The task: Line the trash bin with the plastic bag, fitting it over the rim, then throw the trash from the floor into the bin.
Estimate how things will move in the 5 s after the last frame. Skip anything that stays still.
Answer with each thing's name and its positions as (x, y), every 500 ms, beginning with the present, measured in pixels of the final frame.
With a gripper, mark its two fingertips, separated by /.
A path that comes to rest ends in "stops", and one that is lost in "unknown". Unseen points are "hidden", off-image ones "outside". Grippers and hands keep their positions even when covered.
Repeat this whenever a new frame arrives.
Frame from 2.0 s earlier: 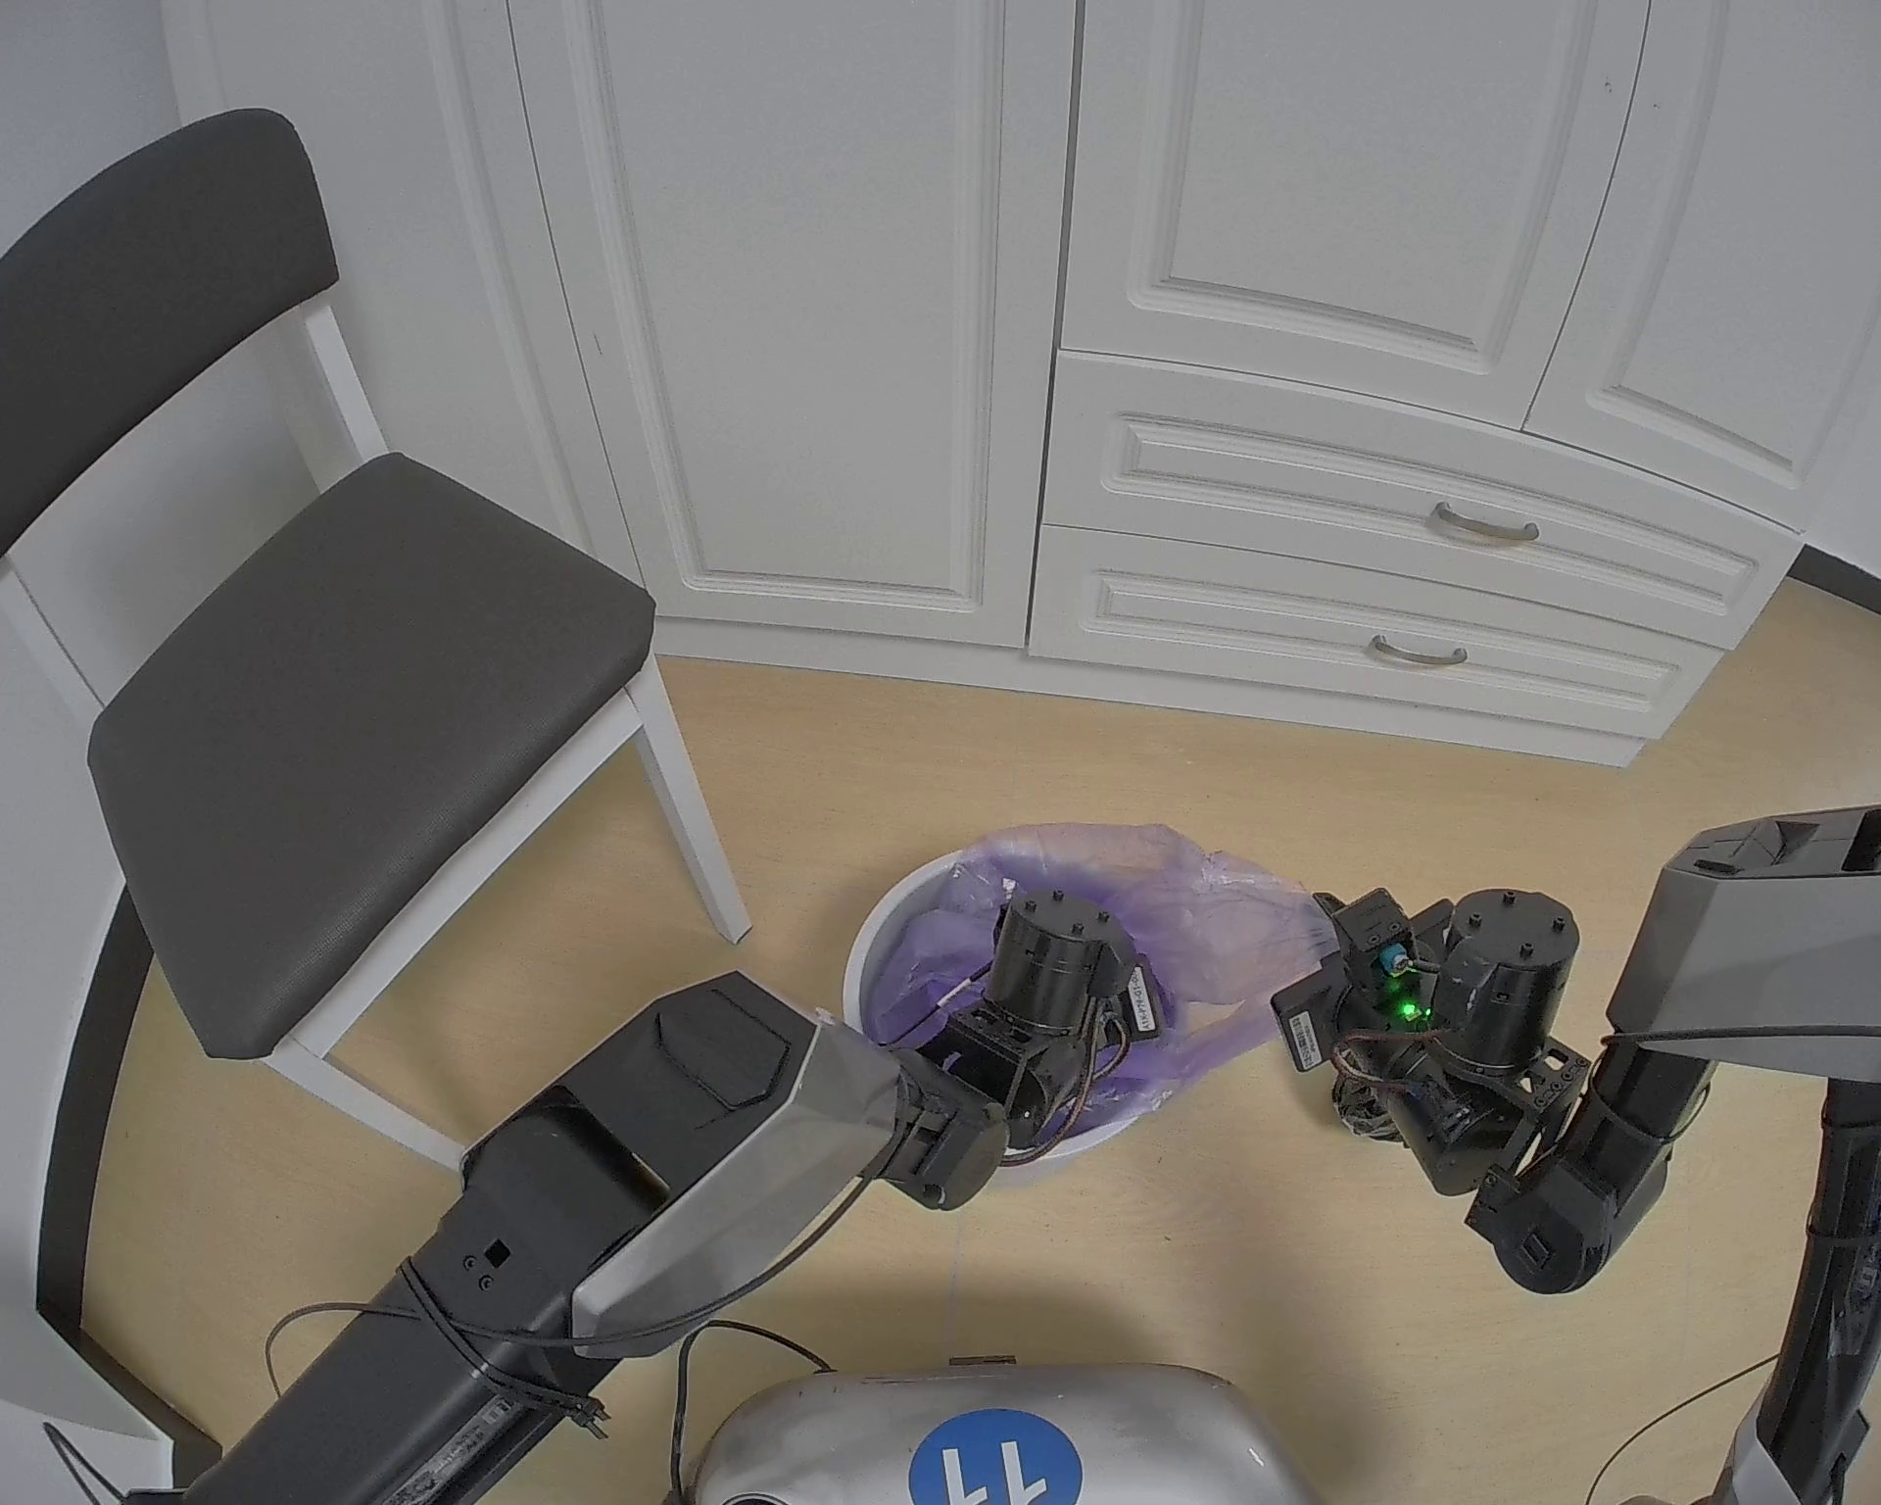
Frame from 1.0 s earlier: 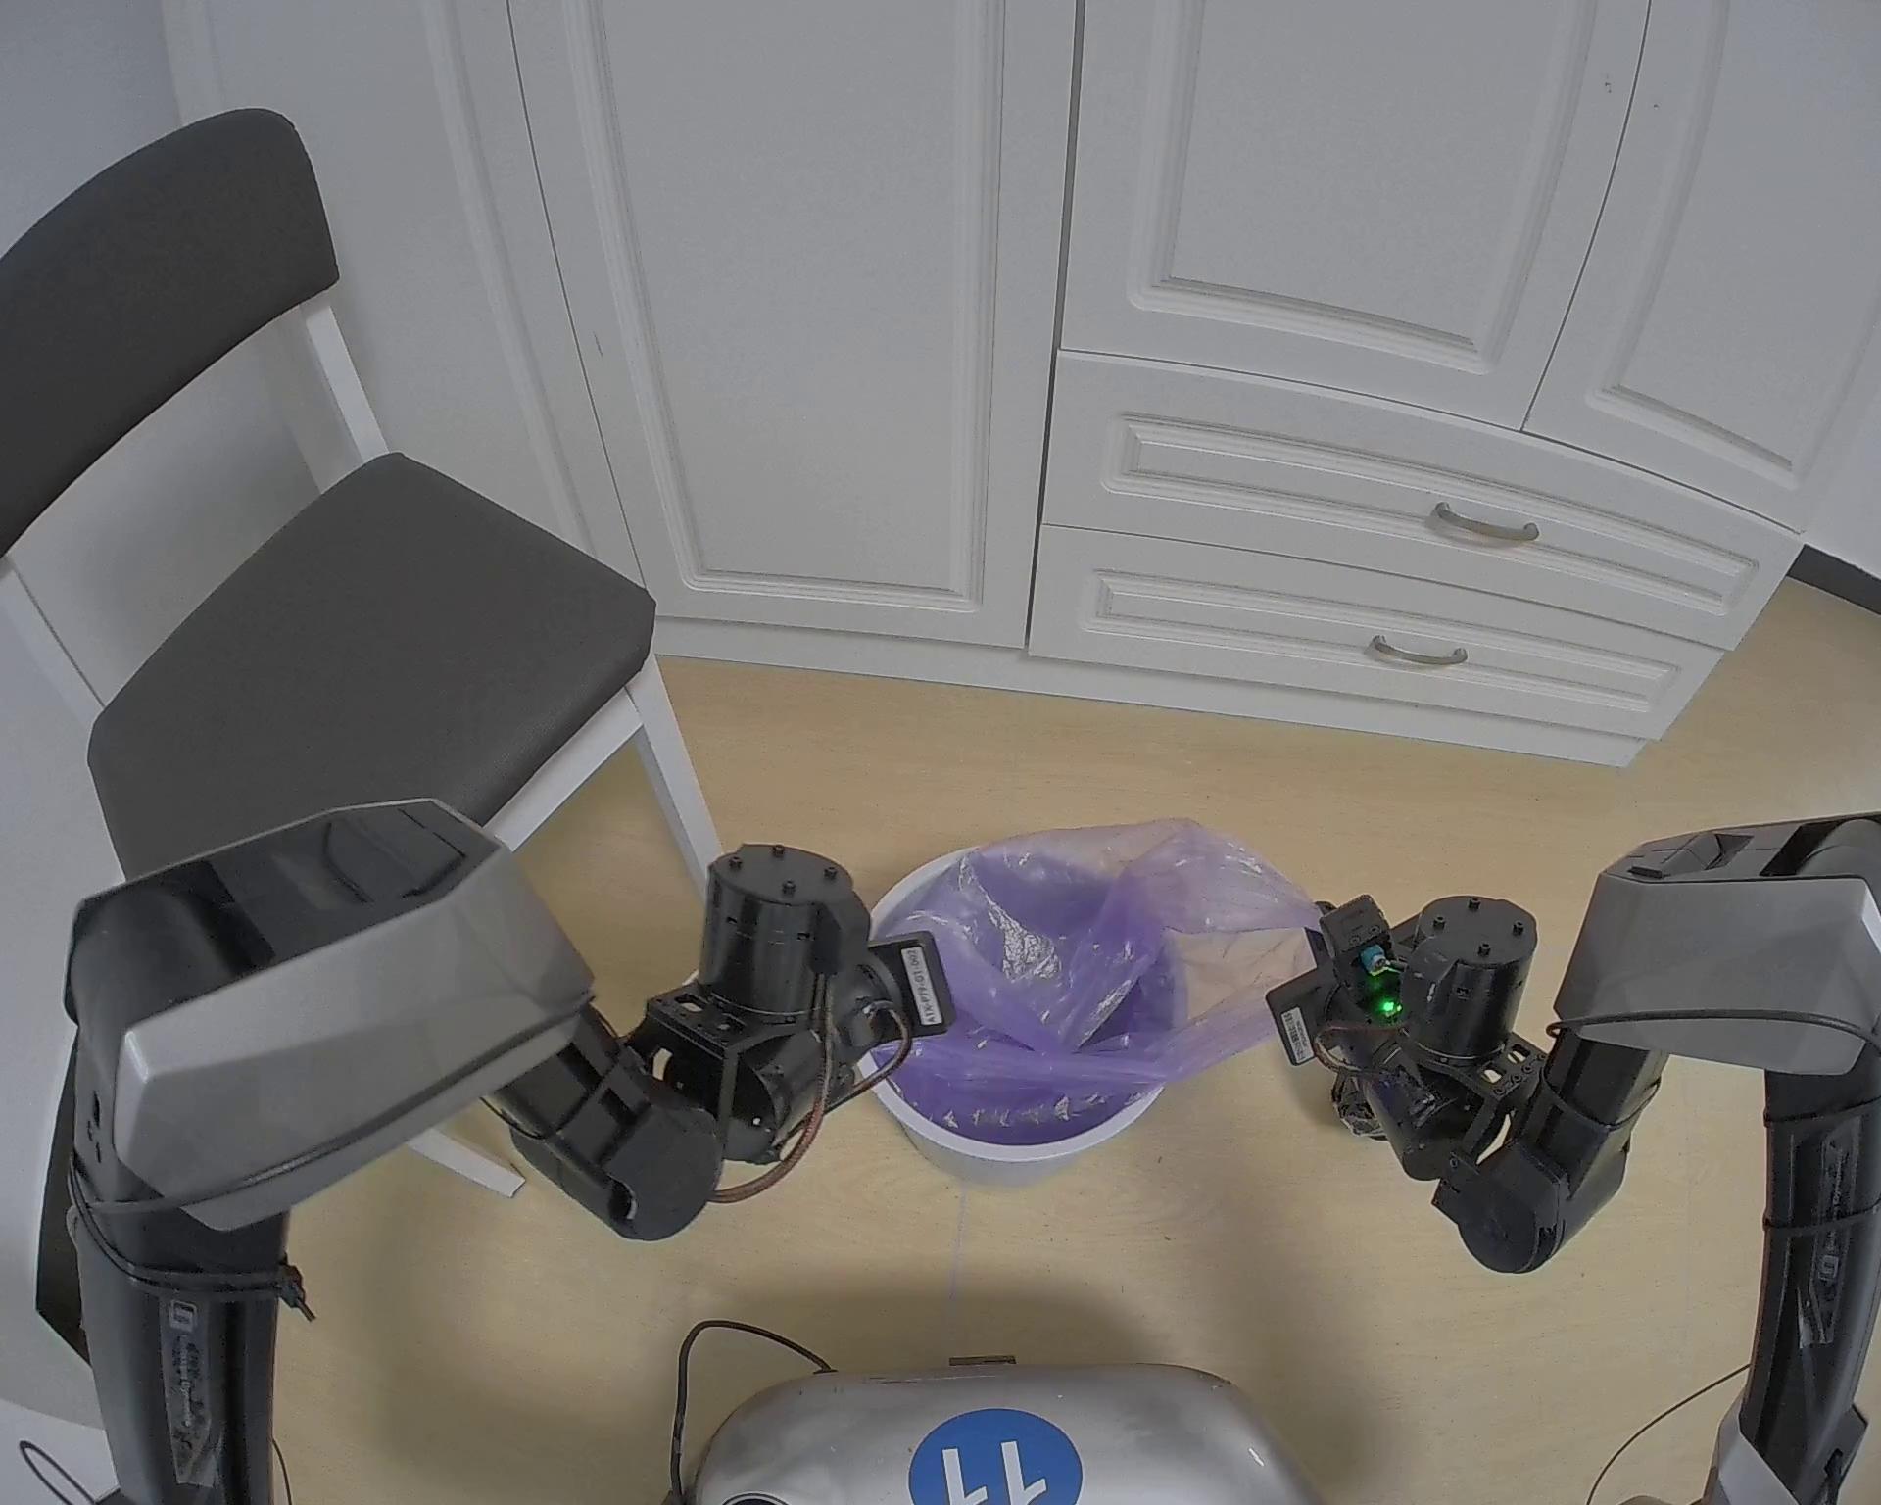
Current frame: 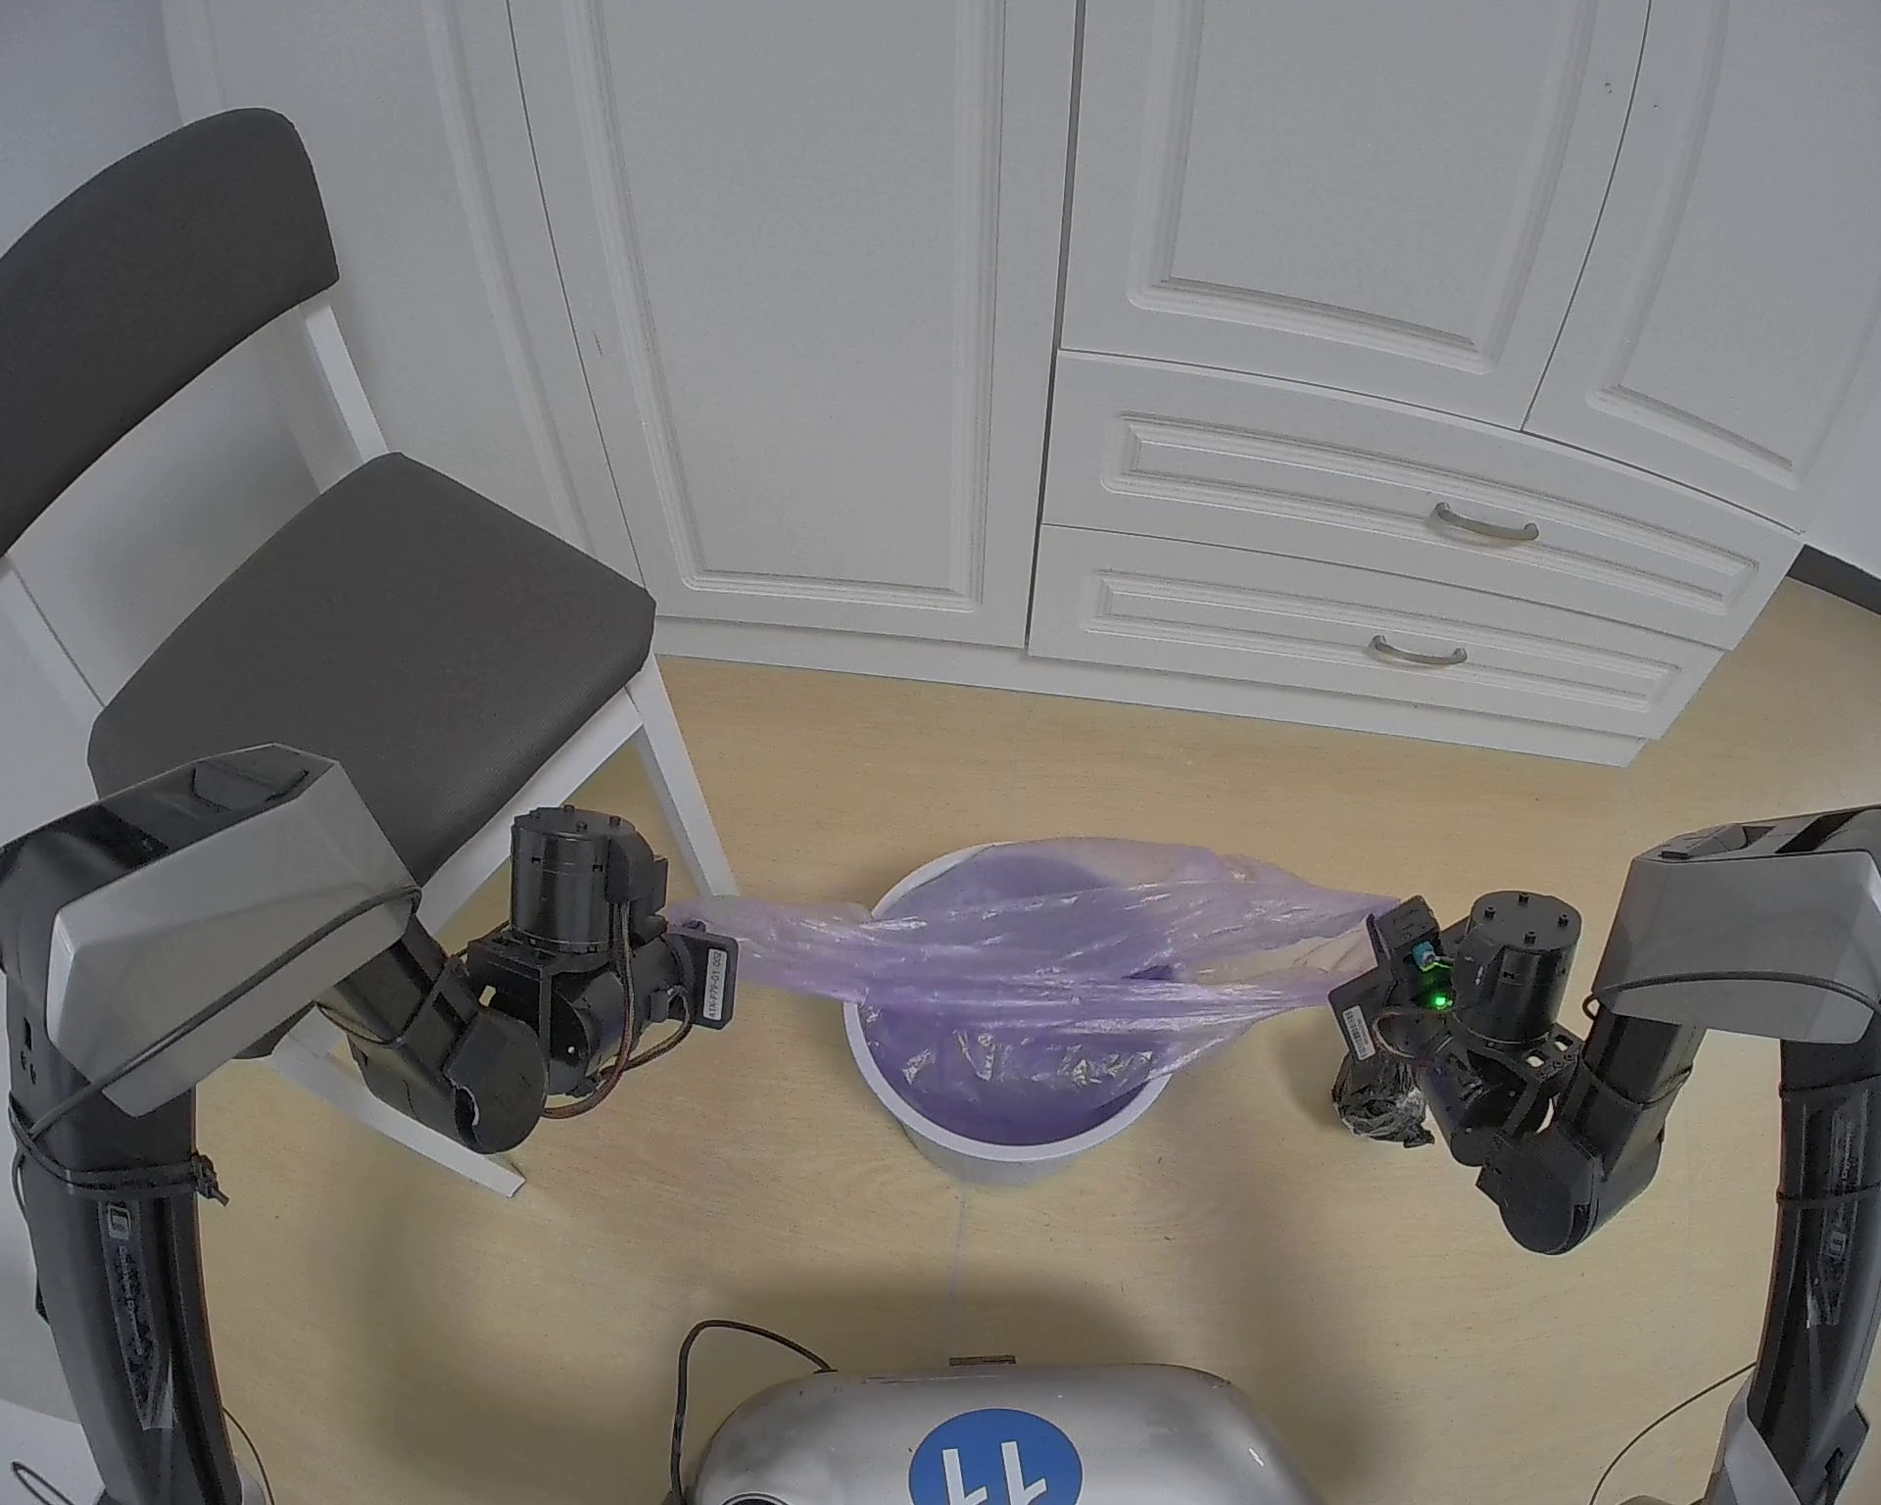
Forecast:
purple plastic bag: (1043, 970) (1049, 970) (1054, 995) (1055, 1035) (1052, 1073) (1049, 1079) (1044, 1047) stops
robot's left gripper: (690, 927)/(697, 928) (696, 929)/(703, 931) (729, 958)/(737, 960) (709, 1051)/(716, 1054) (729, 1080)/(736, 1083) (749, 1098)/(756, 1101) (756, 1056)/(763, 1058) (758, 1049)/(765, 1051) (760, 1039)/(767, 1041) (756, 1046)/(763, 1048) (758, 1021)/(765, 1023)
robot's right gripper: (1379, 921)/(1385, 918) (1394, 938)/(1401, 935) (1397, 992)/(1403, 987) (1383, 1088)/(1388, 1082) (1360, 1126)/(1365, 1121) (1342, 1118)/(1347, 1113) (1339, 1083)/(1344, 1078) (1282, 1124)/(1374, 1039) (1280, 1123)/(1347, 1040) (1372, 1057)/(1420, 996) (1264, 948)/(1374, 885)

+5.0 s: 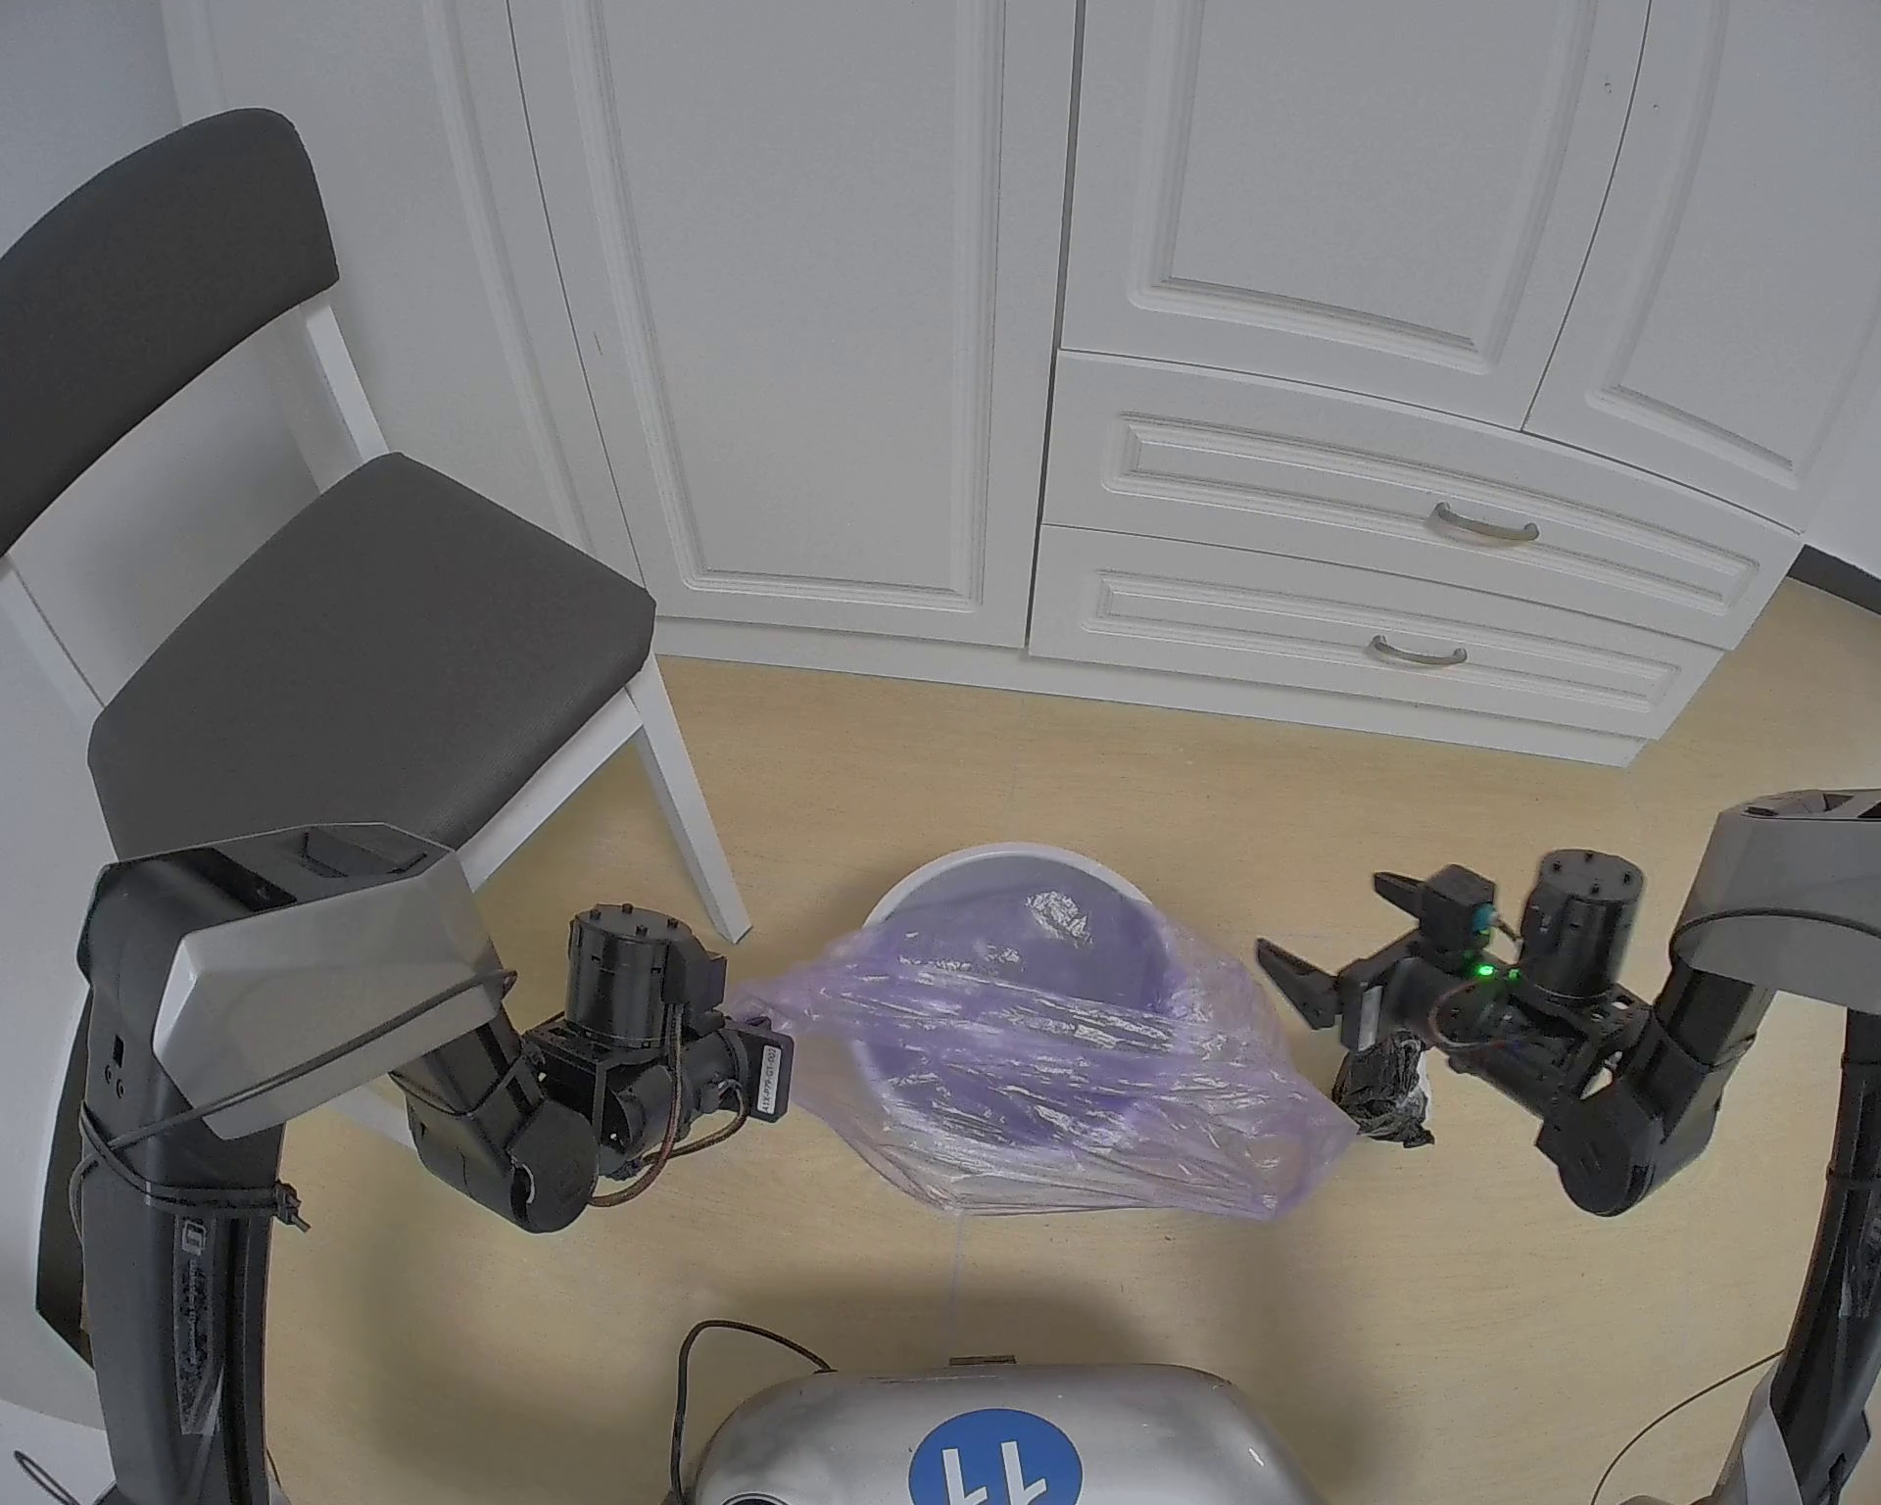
robot's left gripper: (758, 1021)/(765, 1023) (764, 1000)/(775, 1003) (687, 1002)/(810, 1047) (673, 994)/(796, 1037) (670, 982)/(793, 1025) (657, 958)/(782, 1001) stops
robot's right gripper: (1264, 948)/(1374, 885) (1033, 938)/(1139, 801) (1001, 1055)/(1075, 897) (998, 1114)/(1059, 967) (1002, 1062)/(1042, 978) (941, 1024)/(944, 1016) (978, 976)/(982, 969) (1030, 918)/(1034, 913) (1025, 970)/(1029, 964) (989, 1016)/(993, 1012) (989, 912)/(993, 906)

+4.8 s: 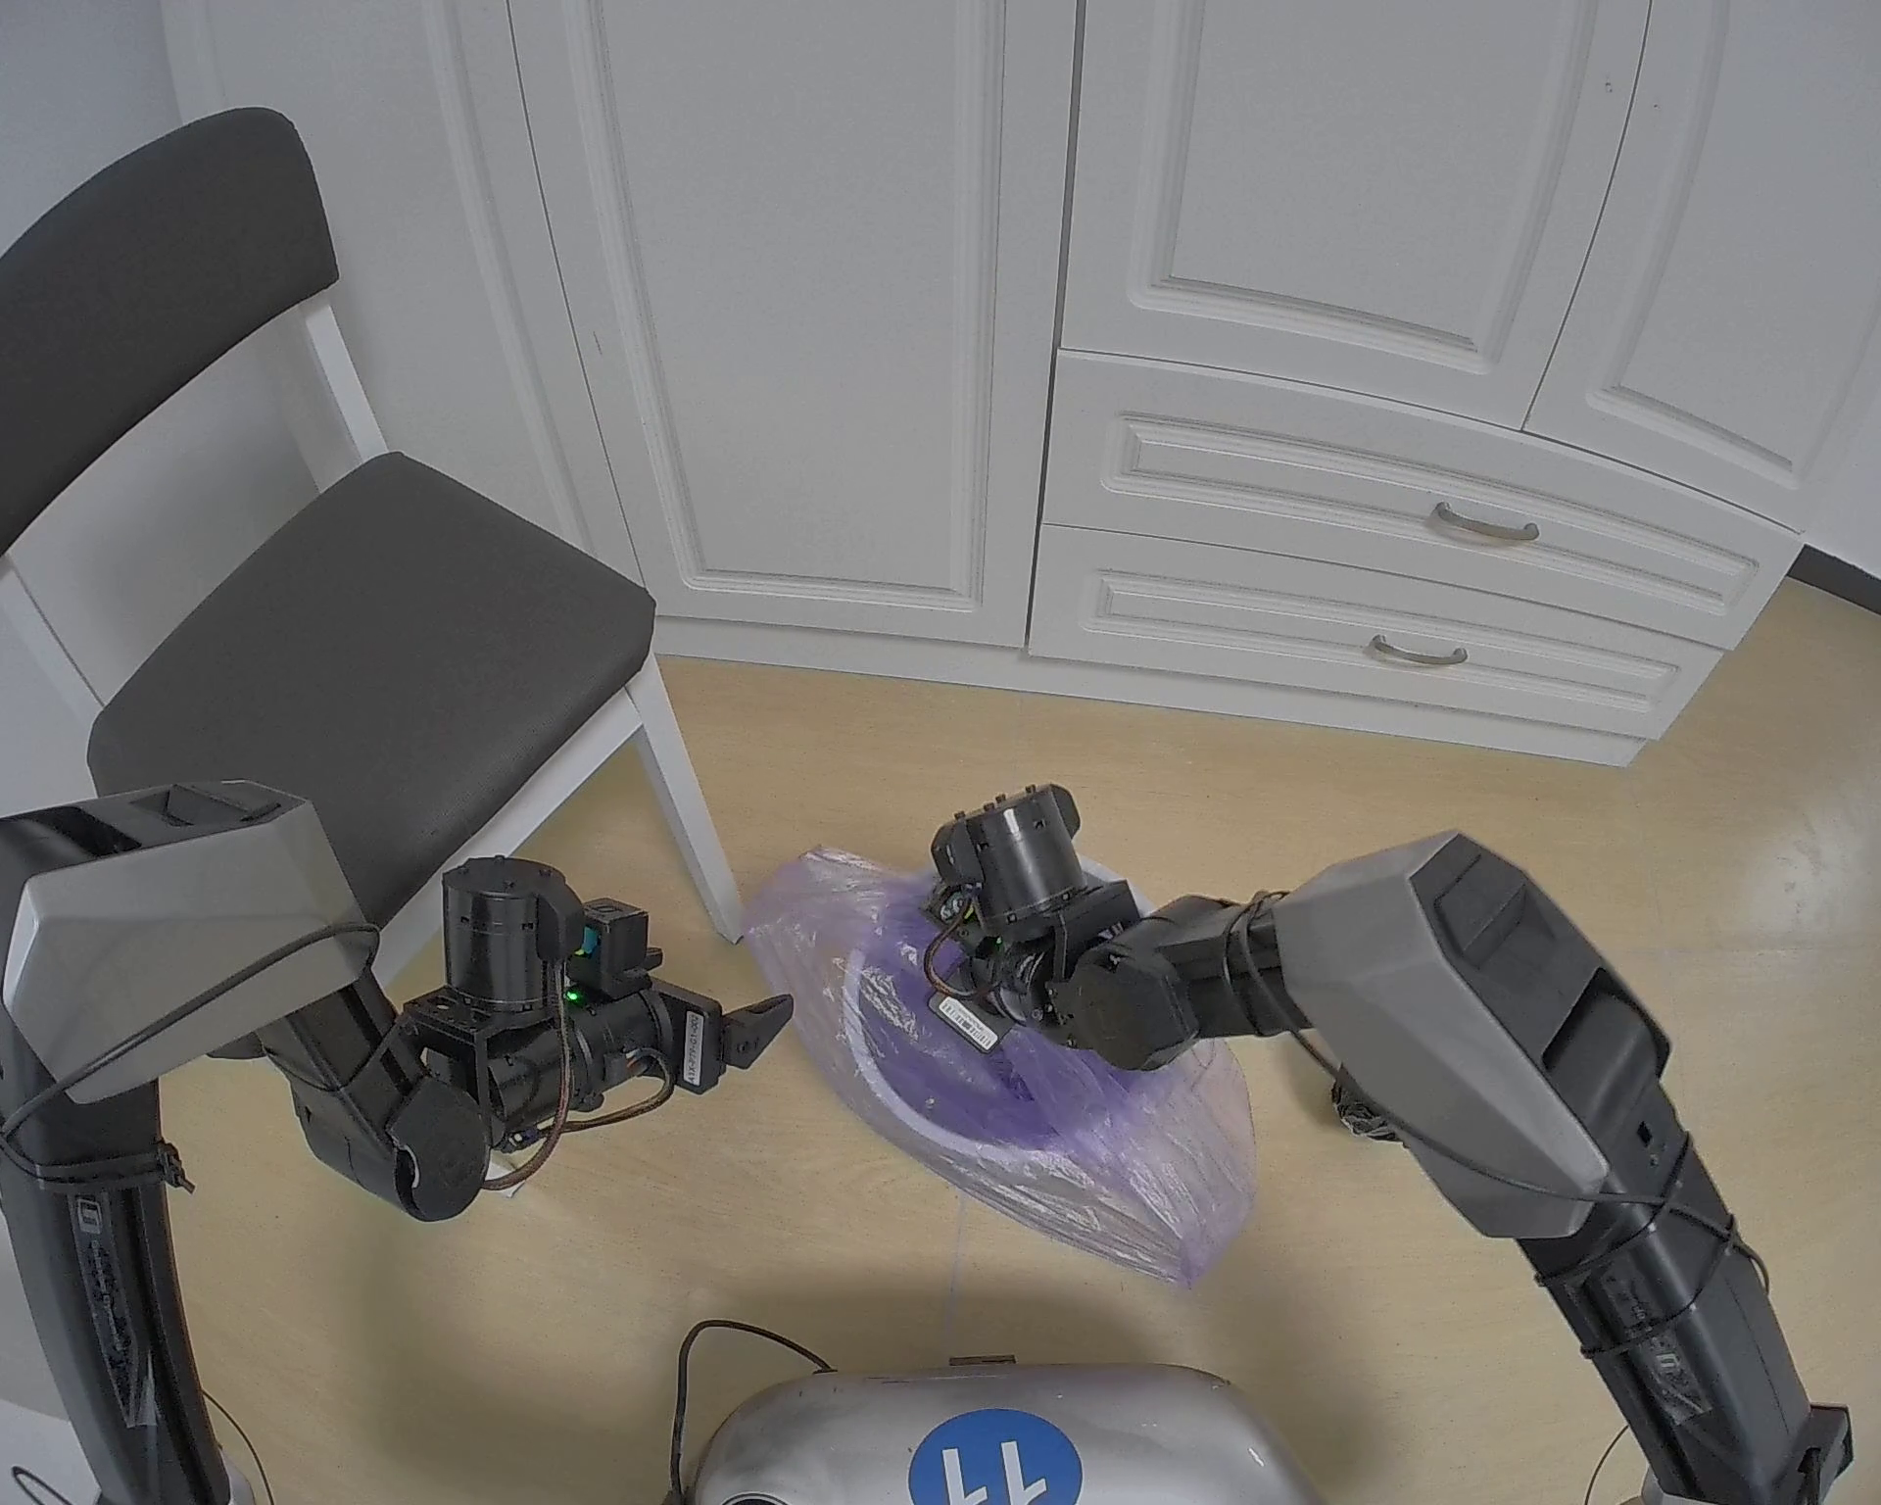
purple plastic bag: (1023, 1049) (1024, 1031) (1025, 1012) (1026, 994) (1021, 998) (1016, 1003) (1016, 1010) (1036, 990) stops
robot's right gripper: (977, 949)/(982, 943) (1020, 842)/(1025, 837) (1061, 780)/(1066, 776) (1077, 790)/(1115, 748) (1025, 828)/(1111, 711) (984, 903)/(1099, 798) (1078, 986)/(1186, 875) (1216, 989)/(1325, 894) (1281, 963)/(1389, 885) (1274, 949)/(1397, 890) (1214, 905)/(1355, 876)

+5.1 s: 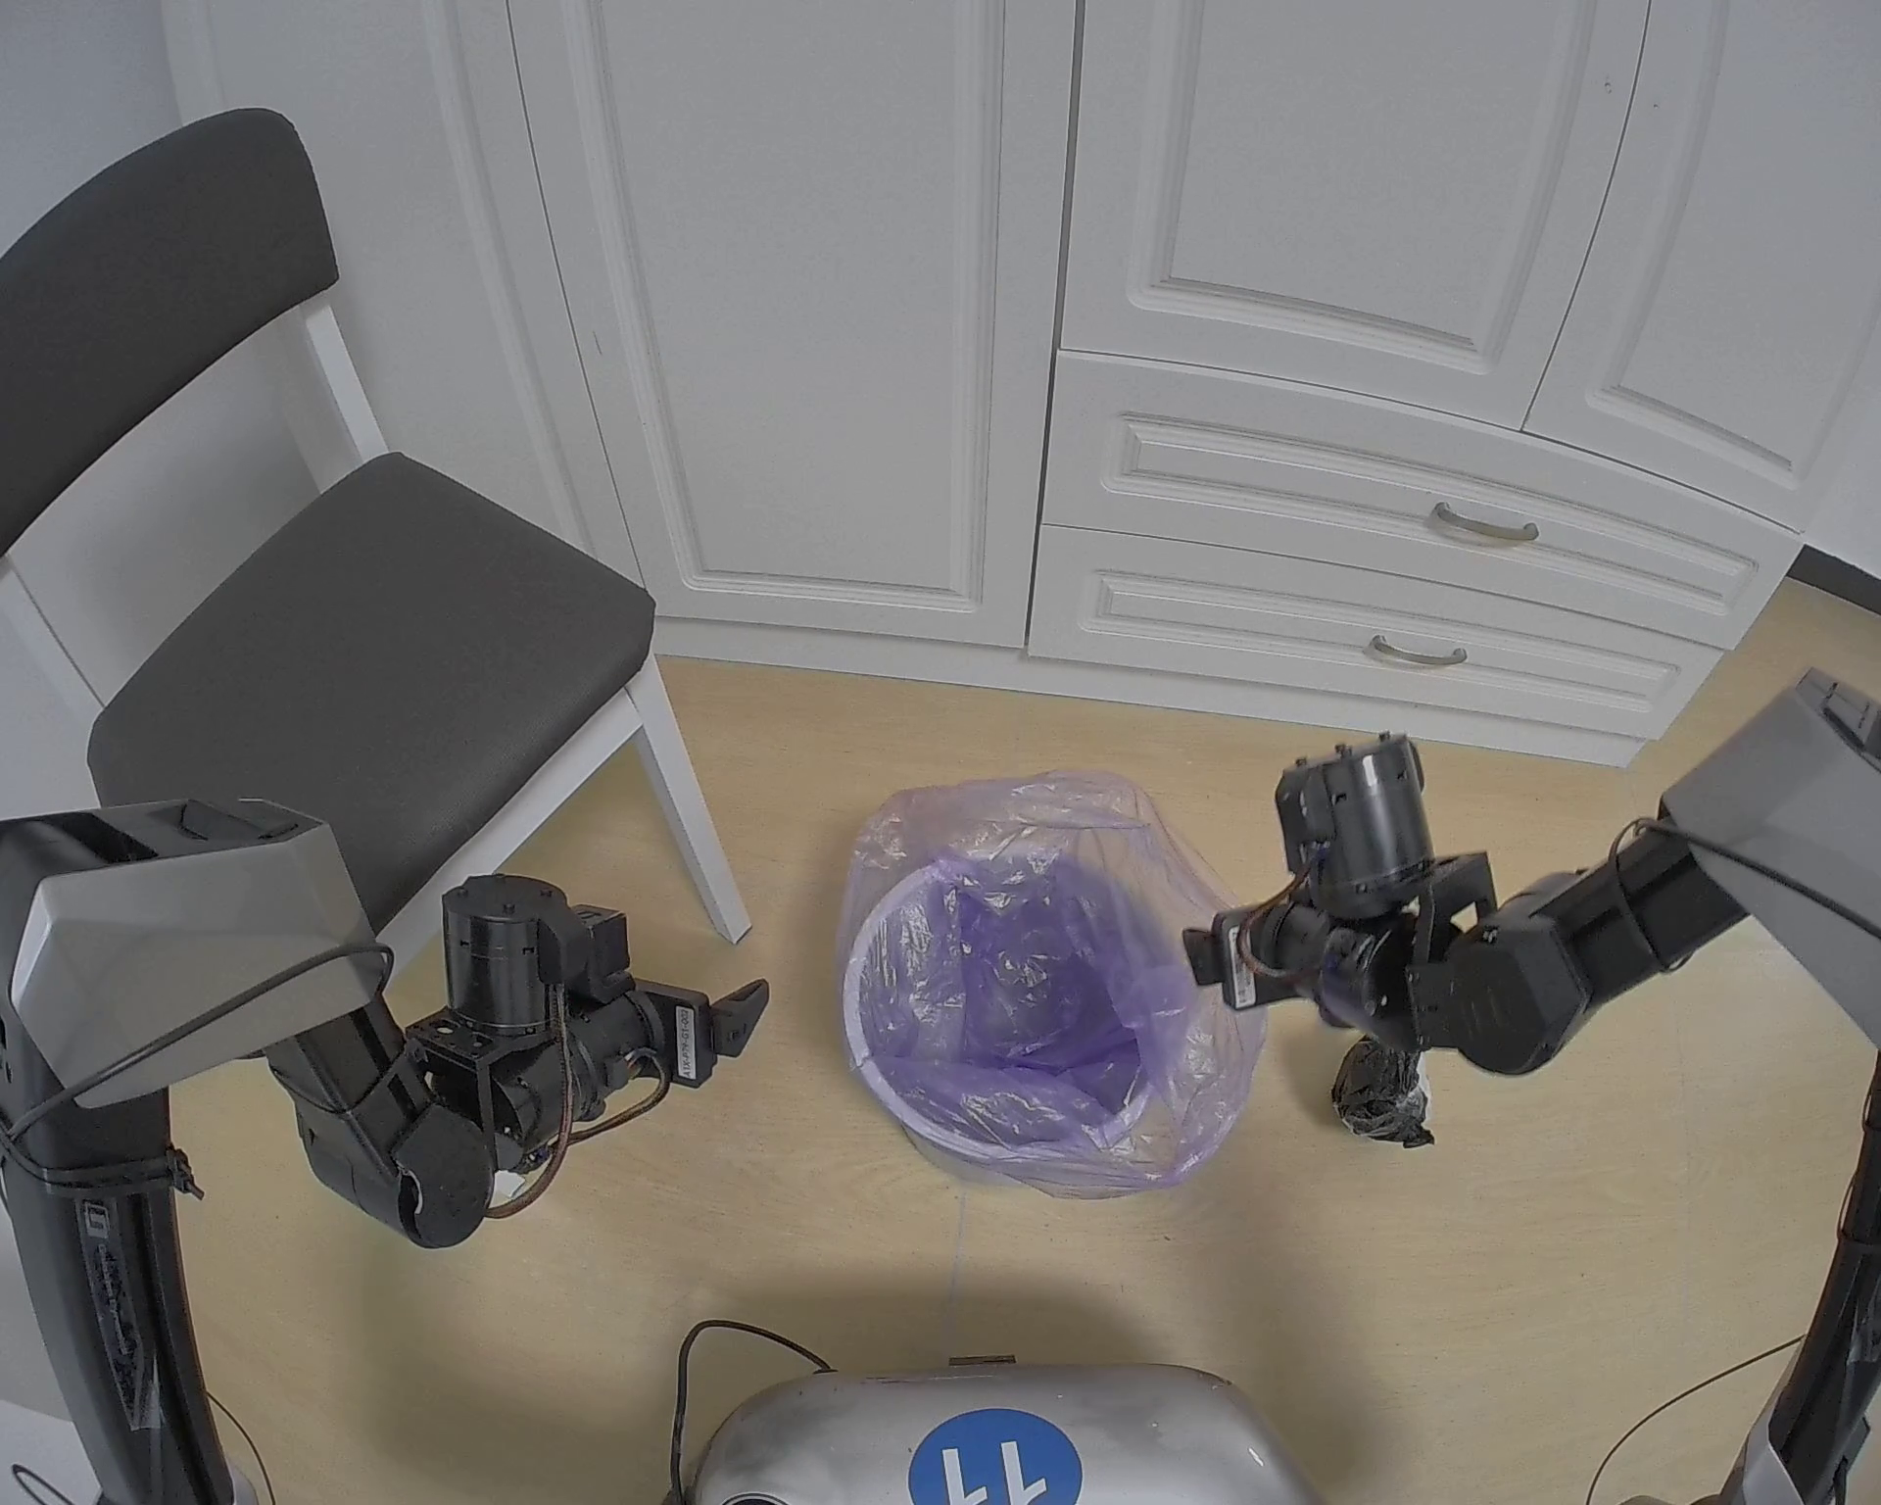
robot's left gripper: (626, 958)/(758, 985) (538, 924)/(677, 938) (508, 924)/(646, 936) (524, 902)/(665, 913) (652, 825)/(788, 841) (752, 854)/(877, 876) (784, 845)/(904, 858) (757, 856)/(870, 854) (749, 908)/(860, 905) (725, 878)/(839, 871) (647, 924)/(771, 928)
robot's right gripper: (1195, 940)/(1336, 906) (1196, 1074)/(1321, 1011) (1226, 1103)/(1341, 1040) (1238, 1079)/(1354, 1025) (1237, 994)/(1362, 952) (1207, 945)/(1331, 928) (1184, 880)/(1299, 897) (1199, 864)/(1308, 888) (1214, 908)/(1316, 931) (1216, 880)/(1324, 904) (1237, 954)/(1349, 944)

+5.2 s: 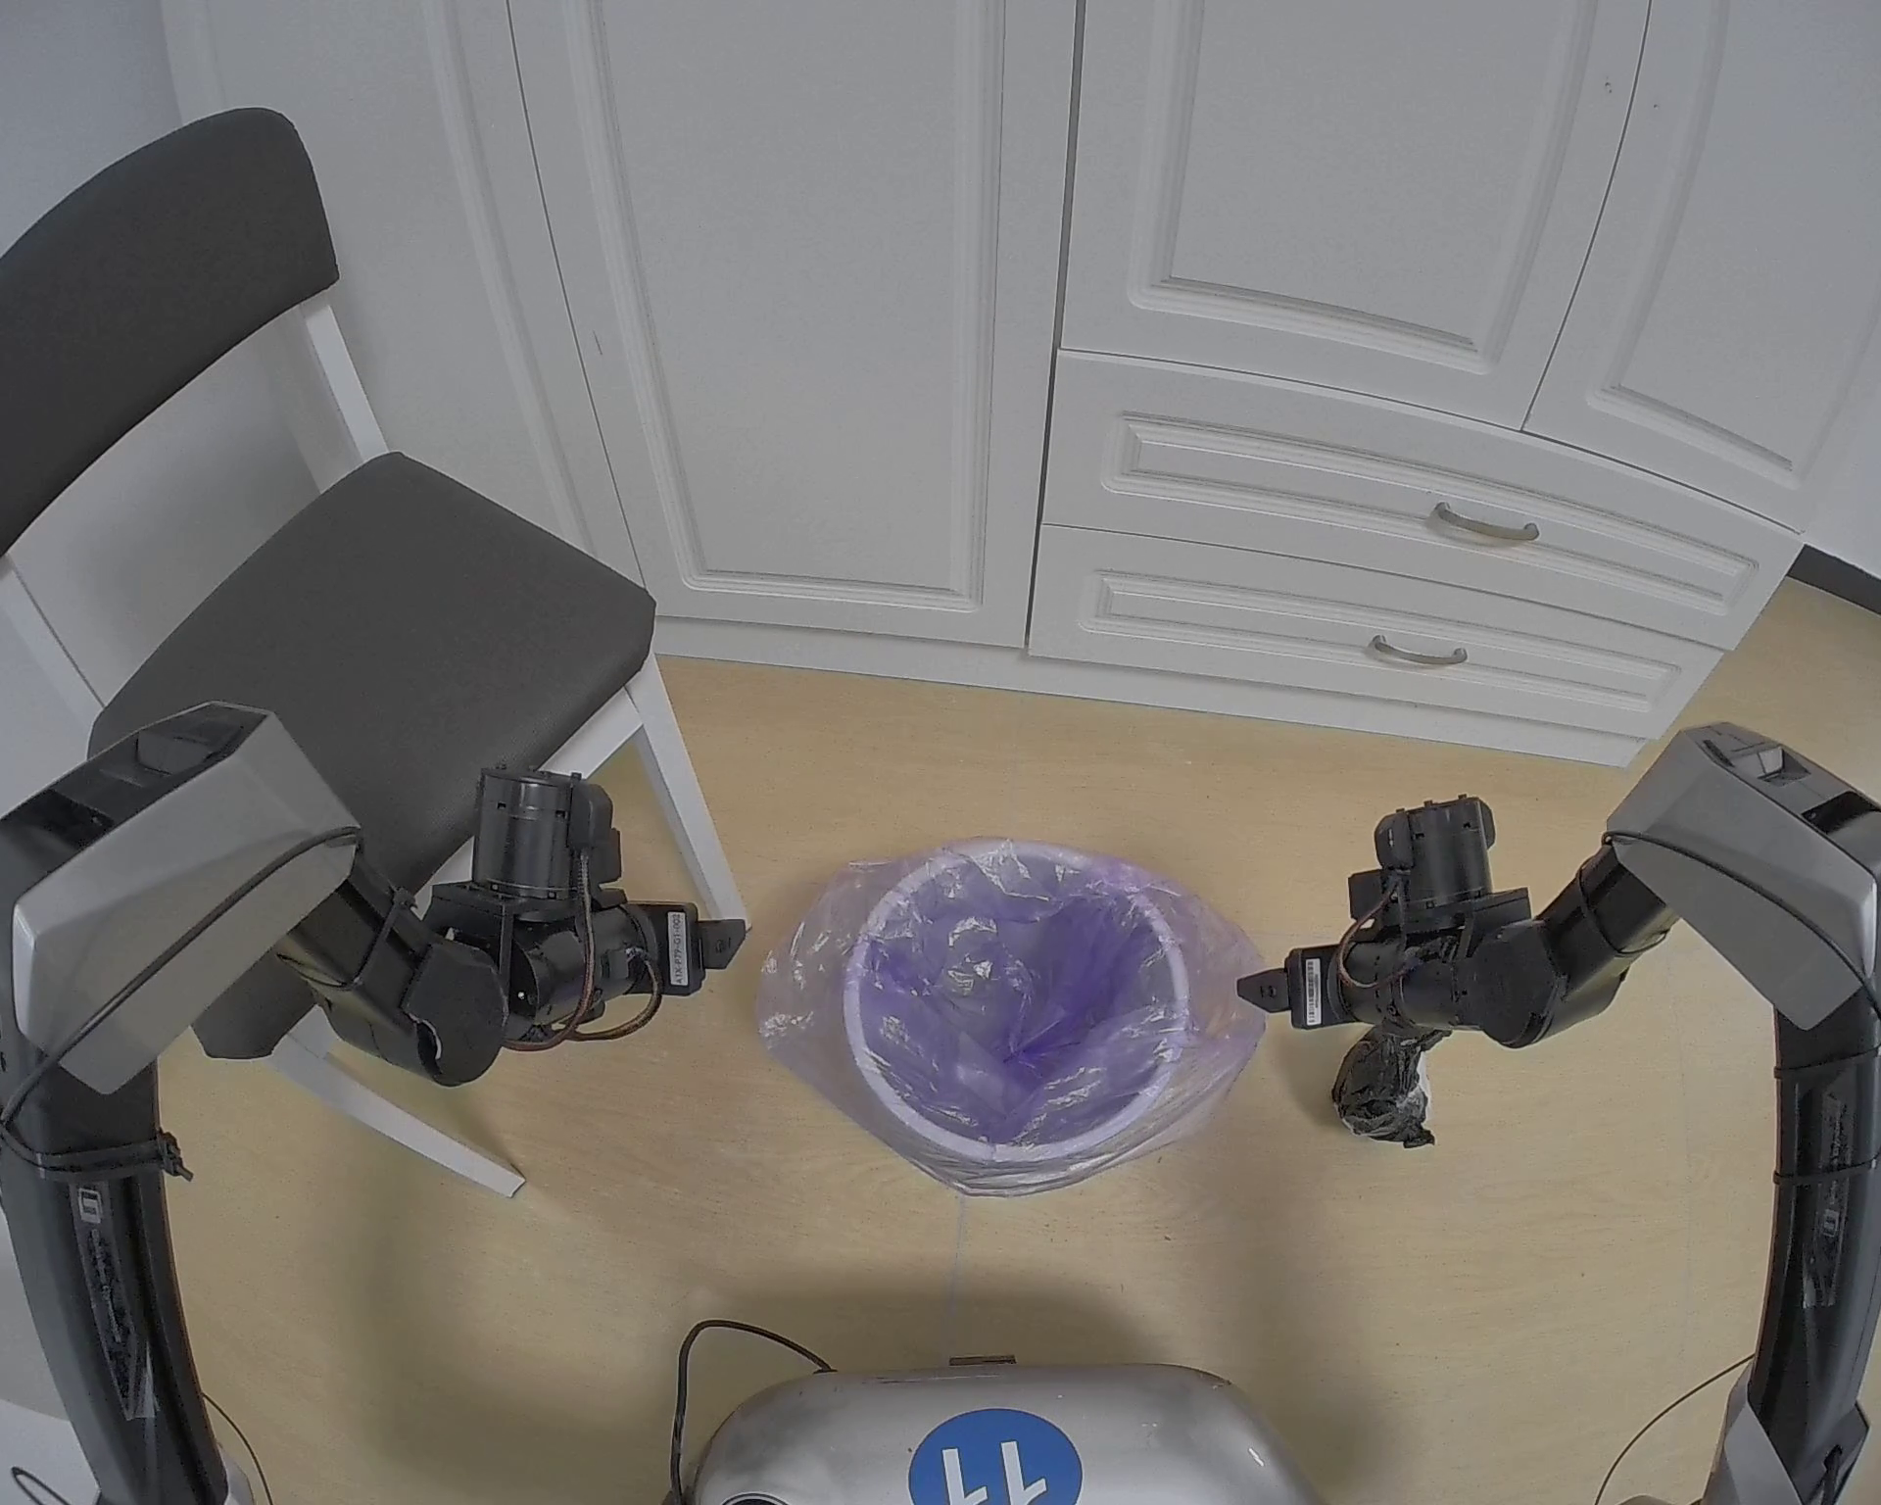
robot's left gripper: (607, 922)/(736, 926) (592, 926)/(725, 933) (648, 968)/(775, 984) (710, 972)/(826, 994) (728, 1000)/(834, 1023) (696, 969)/(803, 986) (628, 997)/(745, 1018) (568, 984)/(696, 1006) (550, 965)/(681, 986) (547, 960)/(680, 981) (571, 917)/(706, 935)
robot's right gripper: (1246, 989)/(1355, 973) (1216, 1054)/(1317, 1047) (1207, 1030)/(1308, 1036) (1202, 1026)/(1302, 1039) (1197, 1026)/(1296, 1041) (1227, 1005)/(1329, 1018) (1254, 964)/(1360, 967) (1278, 963)/(1383, 944) (1247, 991)/(1345, 950) (1240, 999)/(1334, 960) (1322, 960)/(1427, 921)

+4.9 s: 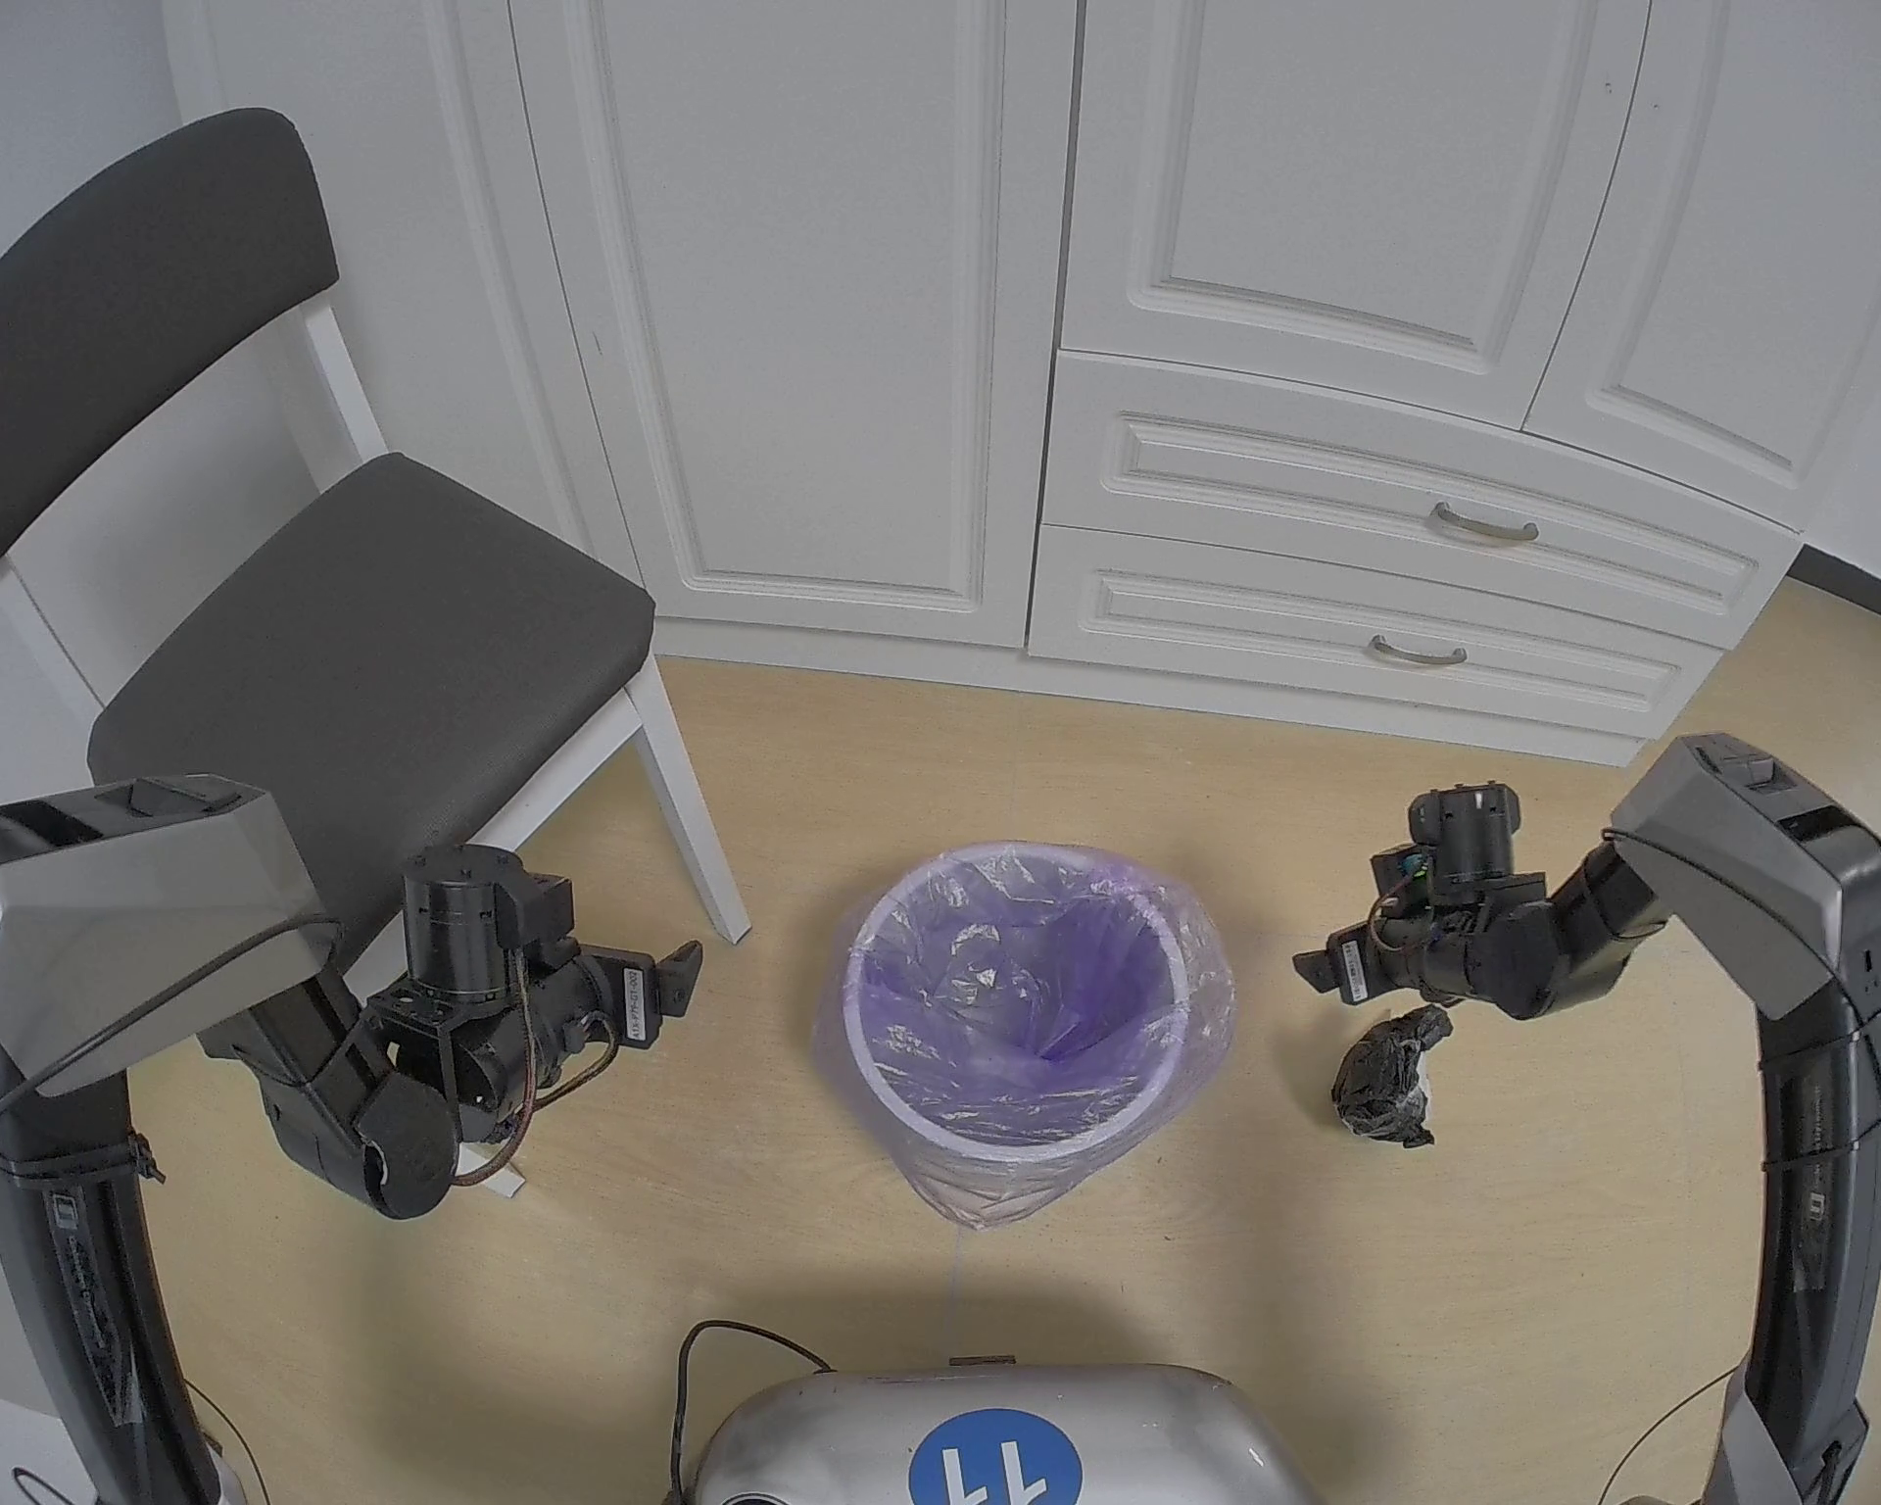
robot's left gripper: (558, 926)/(693, 946) (708, 870)/(846, 884) (762, 966)/(897, 981) (783, 988)/(913, 994) (767, 984)/(898, 995) (776, 995)/(908, 1009) (776, 996)/(908, 1012) (767, 1000)/(898, 1019) (767, 998)/(900, 1017) (775, 969)/(920, 991) (713, 919)/(877, 942)
robot's right gripper: (1305, 962)/(1407, 922) (1353, 940)/(1477, 909) (1355, 896)/(1486, 865) (1322, 937)/(1453, 900) (1247, 963)/(1381, 918) (1154, 929)/(1272, 854) (1097, 938)/(1207, 864) (1136, 905)/(1242, 838) (1109, 947)/(1218, 867) (1140, 968)/(1276, 891) (1359, 909)/(1499, 885)

